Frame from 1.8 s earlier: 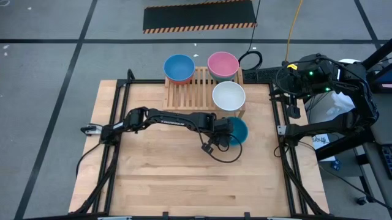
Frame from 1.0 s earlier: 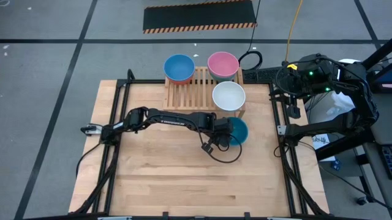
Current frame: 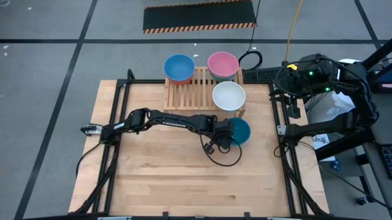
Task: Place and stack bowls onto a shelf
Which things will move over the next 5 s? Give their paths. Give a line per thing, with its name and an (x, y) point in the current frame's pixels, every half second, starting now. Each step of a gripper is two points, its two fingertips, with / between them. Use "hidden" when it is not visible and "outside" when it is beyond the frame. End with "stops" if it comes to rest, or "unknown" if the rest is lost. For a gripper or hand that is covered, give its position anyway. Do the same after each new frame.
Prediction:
teal bowl: (236, 131) (229, 130) (215, 137) (201, 139) (192, 126) (187, 105) (185, 96) stops
robot's left gripper: (226, 139)/(226, 140) (220, 140)/(220, 141) (208, 146)/(208, 146) (194, 146)/(194, 146) (183, 134)/(183, 134) (180, 111)/(180, 112) (179, 104)/(179, 104) (181, 106)/(181, 106) (181, 106)/(181, 106) (181, 109)/(181, 110) (181, 109)/(181, 111)

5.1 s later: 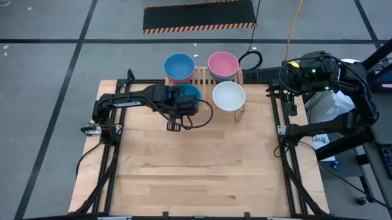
robot's left gripper: (181, 109)/(181, 111) (181, 109)/(181, 111) (181, 109)/(181, 111) (179, 109)/(179, 111) (178, 109)/(178, 111) (162, 96)/(162, 98) (135, 87)/(136, 89) (121, 89)/(121, 91) (101, 87)/(101, 89) (88, 87)/(88, 89) (87, 91)/(86, 93)
robot's right gripper: (266, 95)/(265, 91) (266, 95)/(265, 91) (265, 94)/(264, 90) (265, 94)/(264, 90) (264, 93)/(264, 90) (280, 93)/(280, 89) (302, 85)/(302, 80) (308, 82)/(308, 79) (319, 88)/(319, 84) (333, 96)/(333, 92) (343, 103)/(343, 100)

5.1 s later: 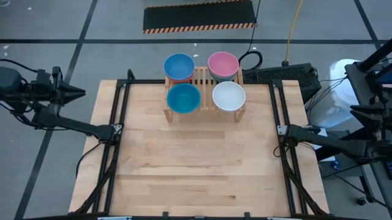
robot's left gripper: (88, 92)/(88, 94) (92, 93)/(92, 95) (91, 91)/(91, 93) (84, 96)/(83, 98) (80, 102)/(80, 104) (87, 107)/(87, 109) (106, 113)/(106, 115) (121, 116)/(120, 118) (134, 119)/(134, 121) (142, 122)/(142, 124) (142, 122)/(142, 124)
robot's right gripper: (346, 106)/(346, 102) (355, 117)/(355, 113) (363, 124)/(364, 121) (363, 126)/(363, 123) (362, 126)/(362, 123) (359, 124)/(359, 121) (322, 110)/(323, 106) (289, 103)/(289, 100) (267, 102)/(268, 99) (258, 102)/(259, 99) (254, 105)/(254, 102)

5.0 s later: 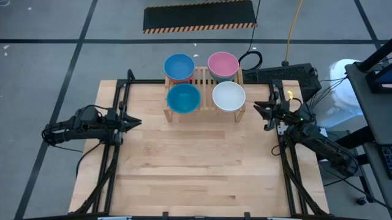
robot's left gripper: (142, 122)/(142, 124) (142, 122)/(142, 124) (147, 125)/(147, 127) (153, 128)/(152, 130) stops
robot's right gripper: (254, 105)/(254, 102) (251, 107)/(252, 104) (250, 108)/(250, 105) (250, 108)/(250, 106) (248, 109)/(249, 107) (246, 113)/(247, 111) stops

